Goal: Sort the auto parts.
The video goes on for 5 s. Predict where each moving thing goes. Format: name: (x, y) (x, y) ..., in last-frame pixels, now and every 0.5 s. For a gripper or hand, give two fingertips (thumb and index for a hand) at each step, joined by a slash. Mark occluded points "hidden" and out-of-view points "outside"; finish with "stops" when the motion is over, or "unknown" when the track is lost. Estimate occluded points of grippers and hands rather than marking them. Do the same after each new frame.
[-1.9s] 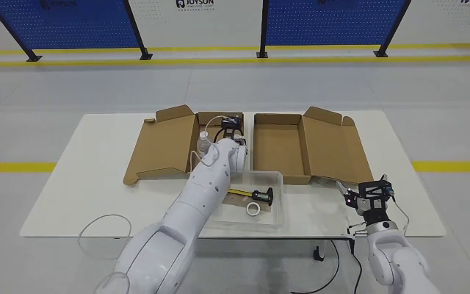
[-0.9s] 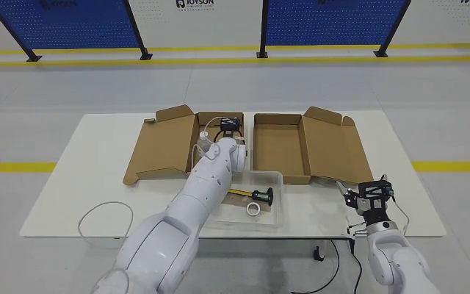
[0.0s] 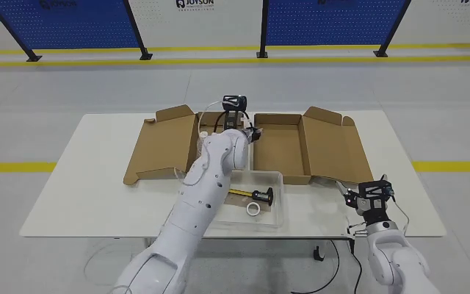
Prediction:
robot's left gripper: (224, 129)/(264, 131) (222, 154)/(262, 173) (219, 165)/(254, 189) (217, 162)/(248, 192) (211, 154)/(236, 187) (200, 165)/(222, 200) (195, 162)/(214, 198) (194, 162)/(214, 196) (194, 162)/(212, 197) (194, 163)/(212, 197) (198, 166)/(216, 200)

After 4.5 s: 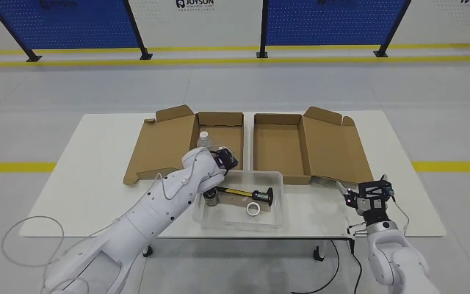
gray metal cylinder: (211, 197) (214, 199) (218, 203) (221, 208) (225, 212) (224, 210) (224, 209) (224, 205) (229, 197) (244, 196) (246, 203)
robot's left gripper: (194, 163)/(212, 197) (198, 166)/(216, 200) (202, 170)/(219, 205) (205, 173)/(222, 208) (208, 174)/(227, 208) (212, 185)/(223, 206) (217, 193)/(223, 204) (221, 199)/(221, 200) (225, 189)/(226, 190) (240, 189)/(241, 189) (244, 196)/(245, 197)

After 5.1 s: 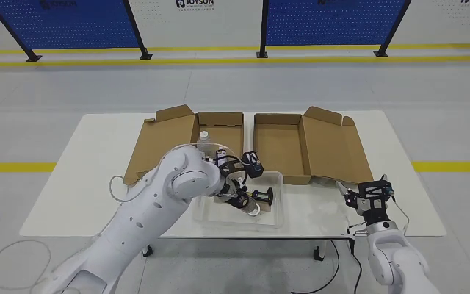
gray metal cylinder: (246, 204) (222, 175) (214, 166) (207, 158) (206, 159) (204, 161) (203, 163) stops
robot's left gripper: (243, 195)/(243, 196) (218, 169)/(219, 170) (203, 162)/(204, 162) (199, 156)/(200, 157) (198, 153)/(198, 153) (197, 156)/(198, 156) (197, 161)/(198, 162) (194, 160)/(202, 165) (194, 151)/(202, 156) (184, 140)/(203, 147) (155, 139)/(202, 149)

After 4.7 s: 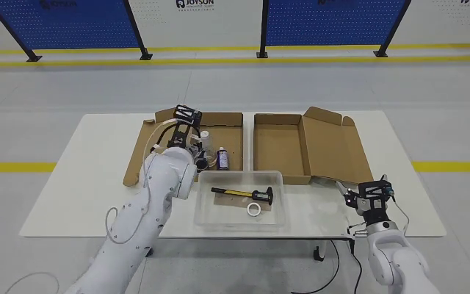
robot's left gripper: (175, 137)/(204, 146) (149, 141)/(198, 151) (134, 137)/(183, 149) stops
robot's right gripper: (341, 180)/(390, 176) (341, 180)/(390, 176) (357, 186)/(407, 188) (346, 175)/(396, 174) (329, 167)/(378, 159) (277, 191)/(310, 160) (276, 191)/(309, 160) (268, 192)/(298, 158) (242, 197)/(269, 167) (246, 202)/(267, 171) (246, 209)/(268, 177)

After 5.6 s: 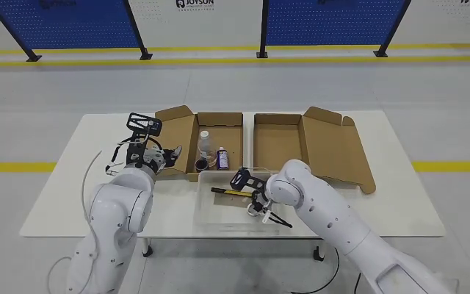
white tape roll: (253, 209) (253, 209) (253, 209) (251, 210) (249, 211) (246, 209) (240, 203) (235, 198) (240, 196) (256, 182) (286, 160)
robot's right gripper: (250, 210)/(266, 189) (253, 207)/(262, 195) (252, 206)/(260, 197) (251, 207)/(257, 199) (249, 208)/(255, 200) (252, 207)/(253, 205) (244, 199)/(246, 198) (236, 192)/(237, 191) (241, 191)/(242, 190) (257, 176)/(259, 175) (295, 152)/(297, 151)

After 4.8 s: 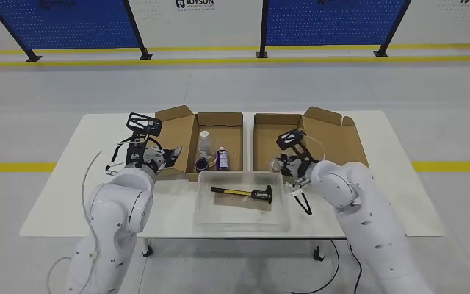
white tape roll: (276, 165) (300, 153) (295, 158) (295, 162) (295, 163) (295, 163) (295, 163) hidden hidden hidden (295, 163)
black and yellow caliper: (243, 194) (243, 194) (243, 194) (243, 194) (243, 194) (243, 194) (243, 194) (243, 194) (243, 194) (238, 196) (233, 198)
clear plastic bin: (240, 200) (240, 200) (240, 200) (240, 200) (240, 200) (240, 200) (240, 200) (240, 200) (240, 200) (234, 202) (228, 204)
white VR controller: hidden (466, 148) (455, 159) (457, 160) hidden hidden hidden hidden hidden hidden hidden
human hand on the right: outside (460, 148)/(468, 143) (444, 157)/(457, 151) (446, 159)/(459, 152) outside outside outside outside outside outside outside
robot's right gripper: (281, 160)/(283, 159) (306, 150)/(309, 149) (301, 155)/(303, 154) (290, 160)/(303, 156) (276, 148)/(292, 138) (244, 187)/(264, 164) (244, 200)/(263, 177) (245, 206)/(262, 182) (249, 205)/(264, 185) (245, 211)/(262, 188) (235, 217)/(252, 192)

